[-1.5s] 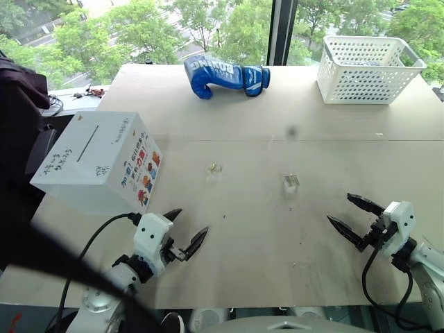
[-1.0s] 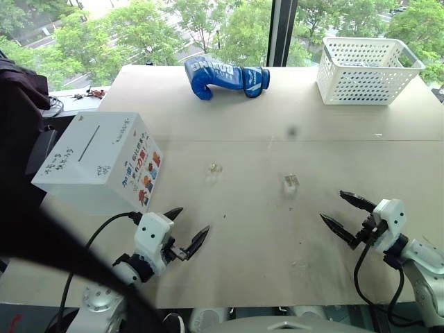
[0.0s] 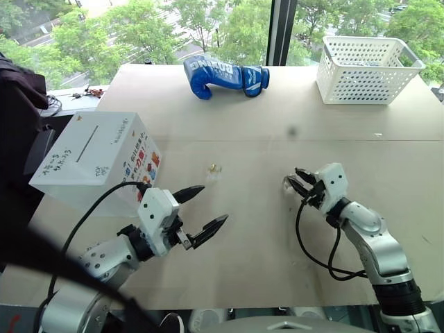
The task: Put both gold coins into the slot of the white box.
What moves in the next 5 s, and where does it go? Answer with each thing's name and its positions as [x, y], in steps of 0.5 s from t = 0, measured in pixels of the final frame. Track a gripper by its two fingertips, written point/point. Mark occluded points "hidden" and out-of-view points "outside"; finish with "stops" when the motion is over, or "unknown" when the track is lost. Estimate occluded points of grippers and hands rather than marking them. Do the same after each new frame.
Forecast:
gold coin: [290, 180] [281, 151] [271, 122] [266, 117] [256, 119] [251, 123] hidden hidden [86, 127] hidden hidden
left gripper: [205, 187]/[228, 215] [207, 152]/[227, 165] [210, 117]/[226, 115] [228, 105]/[231, 106] [240, 110]/[243, 112] [233, 97]/[237, 99] [162, 9]/[167, 10] [117, 58]/[123, 58] [85, 128]/[89, 129] [62, 137]/[67, 139] [80, 135]/[85, 137]
right gripper: [287, 177]/[295, 169] [280, 150]/[285, 144] [273, 123]/[275, 119] [267, 117]/[269, 112] [257, 120]/[258, 113] [253, 124]/[254, 115] [265, 131]/[268, 119] [252, 123]/[255, 105] [244, 124]/[247, 102] [245, 123]/[248, 101] [246, 119]/[250, 96]

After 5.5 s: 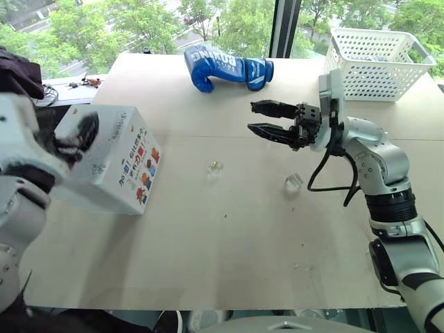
gold coin: [214, 167] [214, 167] [214, 167] [214, 167] hidden hidden hidden [211, 147] [148, 51] hidden [63, 149]
left gripper: [71, 108]/[96, 113] [164, 154]/[190, 159] [198, 158]/[223, 166] [211, 157]/[234, 166] [215, 160]/[230, 164] [214, 162]/[228, 166] [214, 164]/[217, 164] [210, 143]/[213, 144] [146, 46]/[152, 46] [87, 92]/[92, 94] [64, 148]/[69, 150]
right gripper: [248, 126]/[250, 104] [264, 157]/[268, 137] [266, 165]/[271, 145] [273, 171]/[279, 151] [273, 169]/[278, 150] [273, 169]/[278, 150] [273, 169]/[278, 150] [273, 169]/[278, 150] [268, 146]/[273, 124] [260, 130]/[264, 108] [255, 129]/[258, 108]

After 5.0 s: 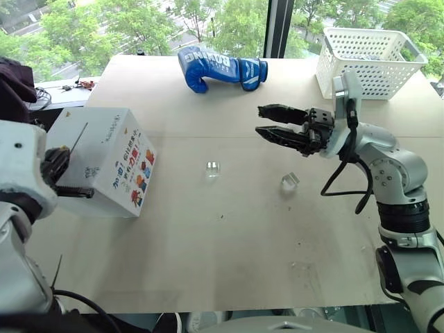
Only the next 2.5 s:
gold coin: [63, 149] [65, 147] [72, 143] [91, 135] [78, 137] hidden
left gripper: [64, 148]/[69, 150] [66, 145]/[71, 147] [72, 141]/[77, 143] [92, 133]/[96, 135] [80, 136]/[85, 138] [63, 139]/[85, 139]

